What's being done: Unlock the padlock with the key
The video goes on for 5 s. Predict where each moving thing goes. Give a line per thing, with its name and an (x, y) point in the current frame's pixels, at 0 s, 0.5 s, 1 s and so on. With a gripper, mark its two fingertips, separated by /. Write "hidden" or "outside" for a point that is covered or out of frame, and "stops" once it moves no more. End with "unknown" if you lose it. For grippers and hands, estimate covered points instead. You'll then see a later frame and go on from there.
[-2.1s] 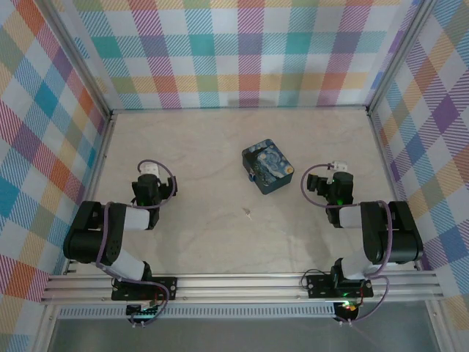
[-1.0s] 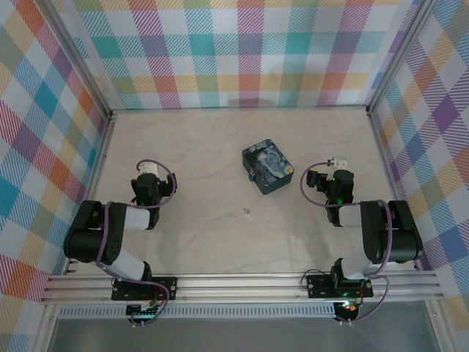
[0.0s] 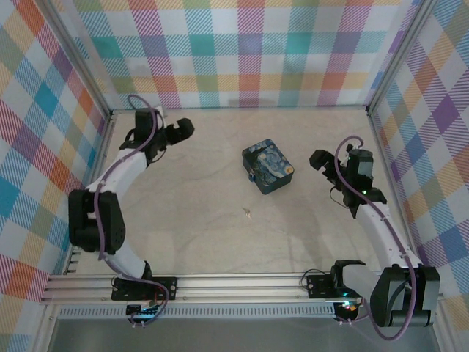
blue Starry Night tin box: (268, 166) (268, 166) (268, 168) (266, 173) (253, 174) (241, 175) stops
small blue padlock: (251, 177) (251, 177) (252, 179) (255, 188) (252, 193) (240, 194) (240, 194) (240, 194) (240, 194) hidden hidden
robot's left gripper: (170, 135)/(190, 127) (230, 140)/(247, 136) (251, 146)/(266, 144) (247, 163)/(261, 160) (229, 176)/(244, 174) (216, 173)/(233, 170) (206, 176)/(223, 172) (189, 195)/(208, 188) (189, 214)/(208, 206) stops
robot's right gripper: (316, 156)/(334, 169) (297, 172)/(311, 188) (285, 177)/(299, 193) (281, 168)/(291, 181) (264, 159)/(275, 169) (253, 161)/(266, 171) (259, 161)/(274, 169) (255, 188)/(267, 189) (248, 212)/(257, 212) (243, 208)/(252, 208) (243, 208)/(250, 208)

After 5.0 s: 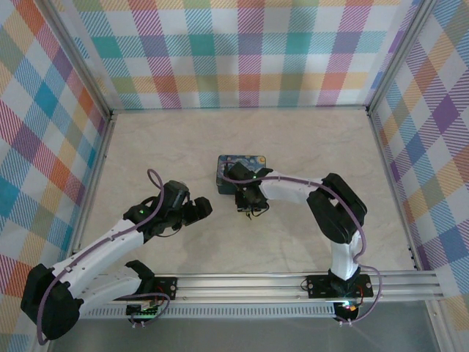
small silver keys on a ring: (247, 213) (247, 213) hidden hidden (248, 180) (248, 180) (247, 180) (246, 180) (247, 180) (249, 180) (250, 177)
robot's left gripper: (189, 217)/(208, 208) (189, 217)/(208, 209) (188, 219)/(207, 211) (194, 208)/(212, 200) (220, 168)/(231, 164) (235, 171)/(243, 168) (242, 169)/(247, 168) (246, 171)/(247, 170) (246, 170)/(246, 170) (248, 169)/(248, 169) (251, 165)/(251, 165)
robot's right gripper: (243, 208)/(250, 208) (244, 211)/(251, 211) (246, 213)/(246, 213) (244, 195)/(244, 195) (253, 178)/(254, 178) (252, 178)/(252, 178) (250, 180)/(250, 179) (250, 180)/(250, 179) (253, 179)/(264, 173) (257, 173)/(263, 172) (254, 174)/(256, 172)

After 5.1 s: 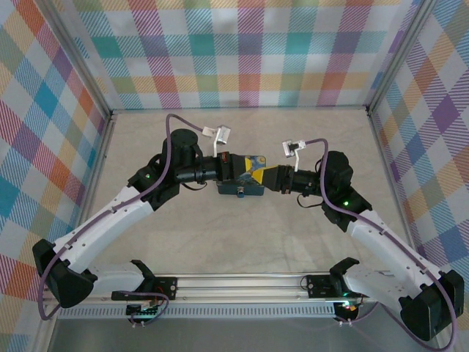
small silver keys on a ring: (250, 177) (252, 177) (252, 174) (252, 169) hidden hidden hidden (240, 162) (235, 172) (240, 173) (245, 175)
robot's left gripper: (251, 165)/(251, 165) (253, 166)/(253, 166) (238, 164)/(250, 162) (226, 161)/(239, 154) (233, 160)/(246, 150) (239, 152)/(246, 147) (243, 150)/(243, 150) (241, 150)/(241, 149) (235, 162)/(235, 162) (237, 164)/(238, 164) (245, 163)/(245, 163)
robot's right gripper: (254, 174)/(256, 173) (255, 173)/(255, 173) (258, 172)/(258, 172) (254, 163)/(254, 163) (250, 154)/(251, 153) (246, 157)/(247, 157) (245, 158)/(245, 157) (252, 167)/(267, 155) (258, 170)/(280, 165) (253, 169)/(258, 169) (250, 166)/(251, 167)

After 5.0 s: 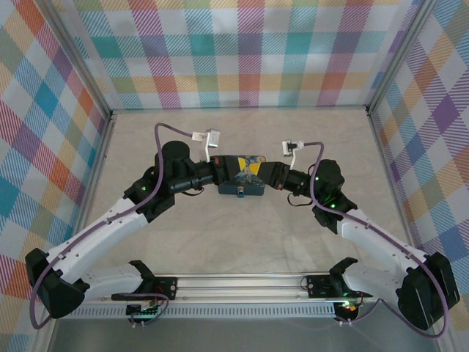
small silver keys on a ring: (245, 175) (244, 174) (243, 174) (242, 173) (244, 173) (255, 176) (267, 172) (277, 163) hidden hidden hidden
robot's left gripper: (245, 163)/(245, 163) (245, 163)/(245, 163) (243, 161)/(243, 161) (243, 161)/(243, 161) (239, 160)/(245, 160) (221, 170)/(239, 167) (217, 195)/(238, 191) (219, 202)/(240, 202) (229, 197)/(249, 200) (236, 192)/(256, 197) (244, 190)/(261, 197)
robot's right gripper: (250, 166)/(251, 167) (246, 166)/(247, 167) (246, 167)/(246, 167) (245, 168)/(245, 168) (246, 169)/(246, 169) (258, 173)/(259, 173) (270, 178)/(270, 178) (279, 164)/(279, 164) (280, 148)/(280, 148) (274, 145)/(275, 145) (270, 148)/(271, 148)

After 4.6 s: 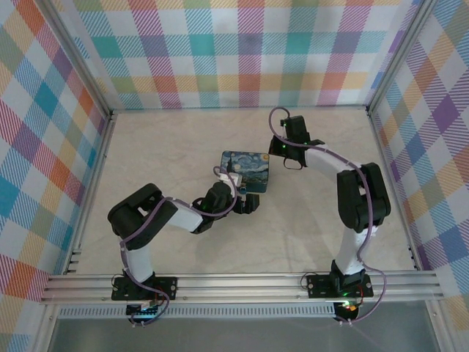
robot's left gripper: (237, 191)/(257, 196) (247, 191)/(263, 197) (252, 191)/(266, 197) (245, 190)/(260, 193) (245, 187)/(261, 189) (248, 189)/(261, 192) (251, 192)/(260, 194) (252, 193)/(262, 195) (254, 191)/(264, 193) (248, 192)/(255, 192) (245, 193)/(248, 193)
robot's right gripper: (273, 145)/(274, 145) (270, 149)/(270, 149) (269, 150)/(270, 150) (269, 150)/(270, 150) (271, 150)/(271, 150) (270, 150)/(271, 150) (269, 151)/(269, 151) stops

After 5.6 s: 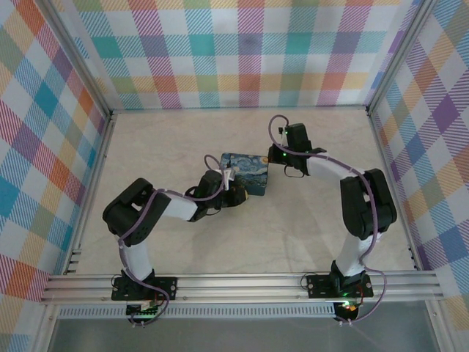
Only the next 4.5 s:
blue Starry Night tin box: (243, 174) (246, 172) (248, 171) (249, 170) (250, 170) (250, 169) stops
small silver keys on a ring: hidden hidden (282, 175) (282, 176) (280, 171) (281, 175) (281, 190) (275, 193) (267, 195) (261, 197)
robot's left gripper: (244, 194)/(246, 194) (247, 190)/(249, 190) (251, 186)/(253, 186) (252, 186)/(253, 186) (252, 185)/(253, 184) (253, 185)/(254, 184) (255, 183)/(256, 182) stops
robot's right gripper: (271, 153)/(272, 153) (287, 154)/(287, 154) (284, 169)/(284, 169) (284, 173)/(284, 173) (284, 171)/(284, 171) (285, 169)/(286, 169) (283, 187)/(283, 187) (275, 193)/(275, 194) (269, 194)/(269, 194) (262, 193)/(262, 193)

